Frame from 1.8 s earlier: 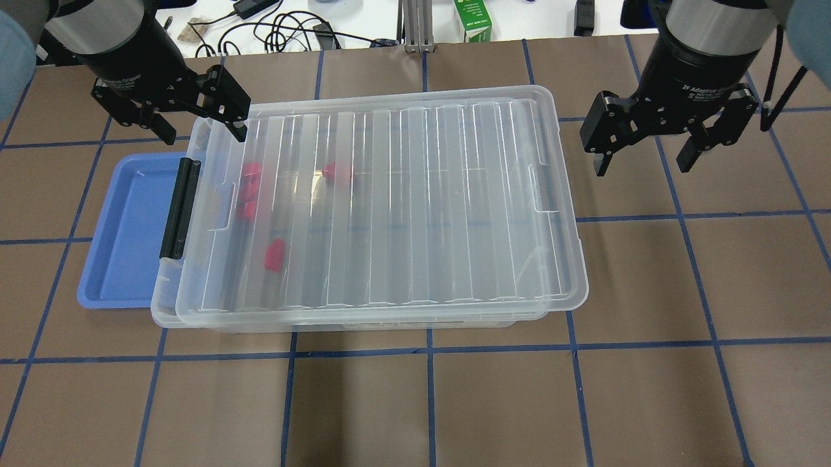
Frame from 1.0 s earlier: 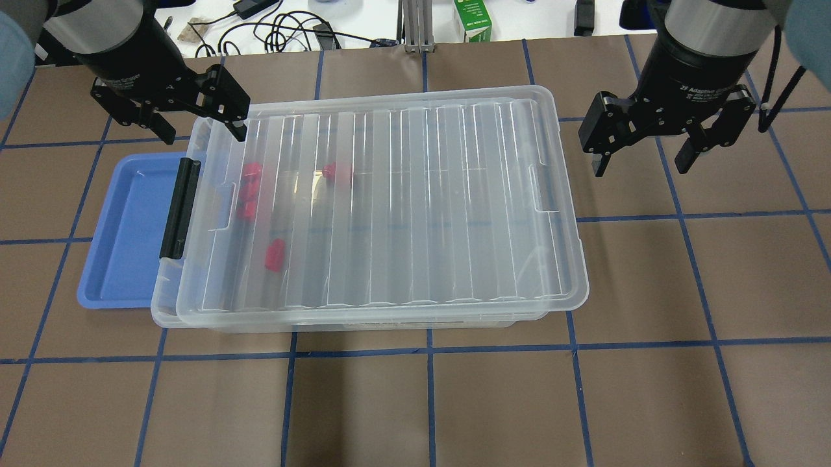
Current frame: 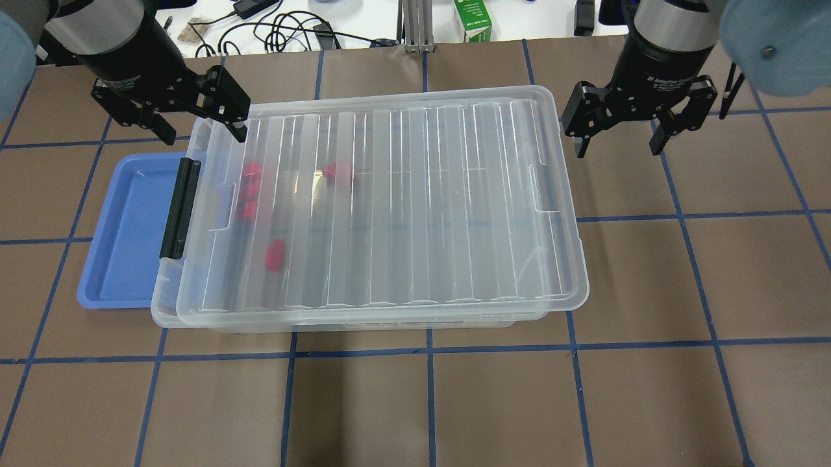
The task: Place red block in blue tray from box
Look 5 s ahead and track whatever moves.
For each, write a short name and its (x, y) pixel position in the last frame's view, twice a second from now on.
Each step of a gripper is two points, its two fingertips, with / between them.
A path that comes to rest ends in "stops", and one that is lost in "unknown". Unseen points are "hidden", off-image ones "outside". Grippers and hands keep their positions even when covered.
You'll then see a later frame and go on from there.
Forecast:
clear plastic lid: (382, 202) (382, 202) (382, 202) (382, 202) (382, 202) (387, 202) (411, 200) (436, 199) (460, 198) (482, 198) (498, 197)
robot's right gripper: (581, 153)/(649, 151) (564, 154)/(625, 151) (555, 155)/(611, 153) (551, 165)/(606, 162) (550, 165)/(604, 162) (556, 159)/(610, 157) (578, 156)/(632, 152) (603, 151)/(658, 148) (622, 149)/(677, 145) (646, 149)/(701, 143) (661, 149)/(716, 142)

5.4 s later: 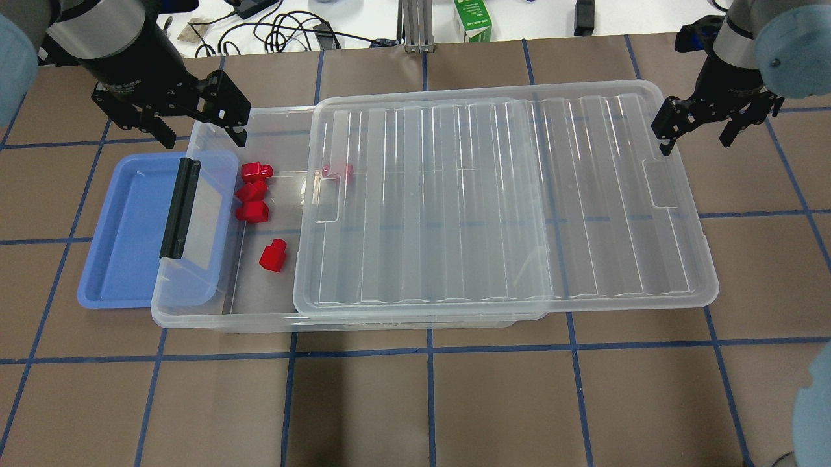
red block: (273, 256) (273, 256) (273, 256) (273, 256) (273, 256) (273, 256) (273, 256) (273, 256) (273, 256) (273, 254) (263, 242)
robot's left gripper: (176, 143)/(241, 141) (194, 172)/(253, 174) (216, 210)/(268, 216) (221, 224)/(269, 231) (229, 235)/(275, 240) (234, 243)/(279, 248) (239, 251)/(283, 257) (245, 259)/(288, 264) (252, 262)/(288, 267) (263, 264)/(279, 266) (255, 249)/(271, 252)
robot's right gripper: (666, 151)/(722, 142) (667, 150)/(723, 141) (674, 137)/(734, 129) (685, 139)/(754, 131) (640, 157)/(713, 152) (607, 168)/(679, 163) (597, 170)/(668, 167) (598, 170)/(669, 167) (598, 173)/(669, 170) (602, 179)/(673, 174) (604, 179)/(675, 174)

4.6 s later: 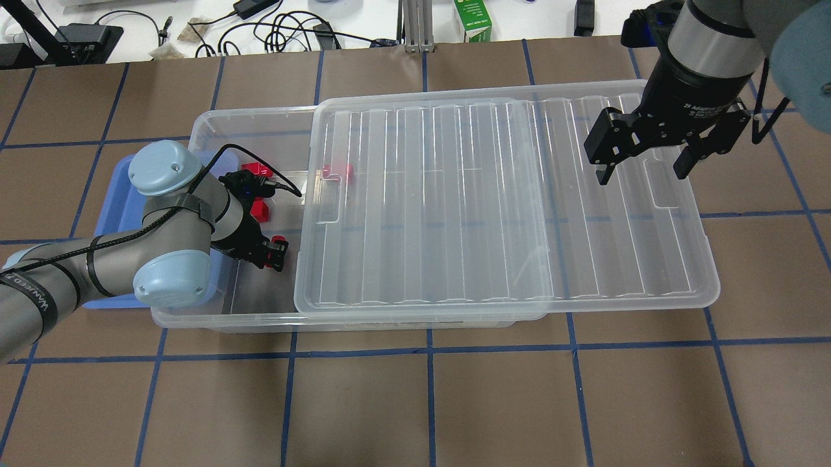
clear plastic lid: (505, 197) (505, 197) (505, 197) (505, 197) (505, 197) (505, 197) (505, 197) (505, 197) (505, 197) (498, 197) (469, 198)
red block: (273, 253) (259, 237) (226, 212) (170, 190) (158, 207) (146, 224) (156, 234) stops
robot's left gripper: (263, 262)/(278, 264) (251, 245)/(267, 247) (216, 225)/(235, 227) (144, 199)/(164, 199) (99, 218)/(116, 218) (129, 235)/(144, 235) (139, 238)/(155, 237) (109, 196)/(153, 196) (100, 144)/(156, 147) (163, 131)/(228, 135) (172, 136)/(238, 139)
robot's right gripper: (603, 179)/(674, 174) (604, 179)/(675, 174) (605, 179)/(676, 174) (611, 178)/(683, 173) (682, 161)/(753, 157) (717, 158)/(781, 151) (719, 170)/(779, 163) (702, 192)/(758, 186) (697, 194)/(753, 188) (686, 195)/(741, 188) (658, 192)/(713, 188)

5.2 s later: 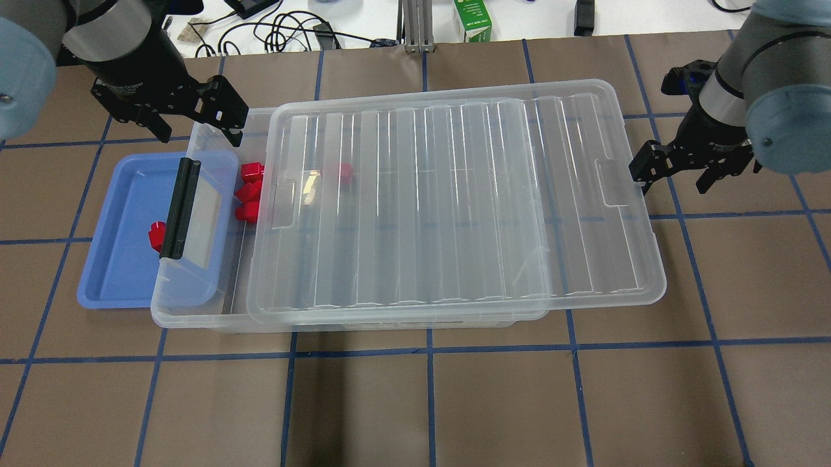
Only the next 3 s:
clear plastic lid: (454, 198) (418, 200) (394, 201) (385, 201) stops
robot's right gripper: (642, 191)/(697, 188) (605, 193)/(662, 193) (579, 197)/(635, 197) (574, 183)/(631, 183) (590, 156)/(655, 157) (601, 164)/(674, 167) (596, 179)/(668, 181)

